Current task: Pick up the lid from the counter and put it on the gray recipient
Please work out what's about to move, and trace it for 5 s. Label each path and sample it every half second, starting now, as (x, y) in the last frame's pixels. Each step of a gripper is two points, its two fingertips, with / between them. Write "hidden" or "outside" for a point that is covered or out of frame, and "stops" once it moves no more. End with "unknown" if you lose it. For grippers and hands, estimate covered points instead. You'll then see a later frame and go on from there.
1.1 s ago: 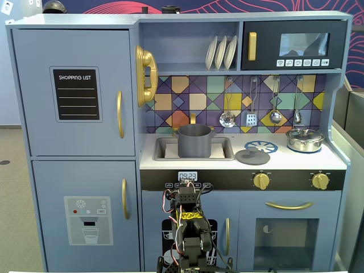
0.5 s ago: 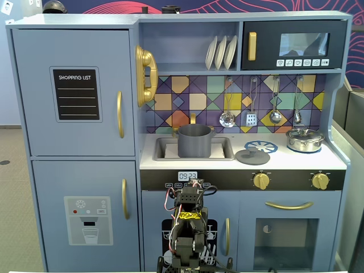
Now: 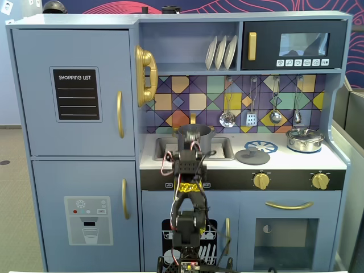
gray round lid: (253, 156) (253, 156) (253, 156) (253, 156) (253, 156) (253, 156) (253, 152) (237, 134) (218, 124) (201, 126) (196, 128)
black robot gripper: (191, 158)/(195, 158) (212, 140)/(218, 142) (235, 147)/(243, 149) (243, 150)/(253, 154) (242, 151)/(256, 155) (244, 149)/(259, 153) (250, 146)/(257, 148) (233, 128)/(240, 129) (215, 117)/(221, 119) (198, 120)/(205, 121) (189, 123)/(199, 123)

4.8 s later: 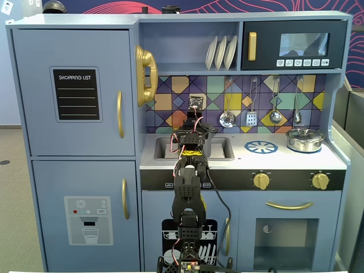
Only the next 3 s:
black robot gripper: (193, 122)/(200, 122) (184, 123)/(199, 123) (176, 124)/(198, 123) (167, 125)/(198, 124) (185, 151)/(195, 151) (192, 189)/(196, 189) (191, 198)/(195, 198)

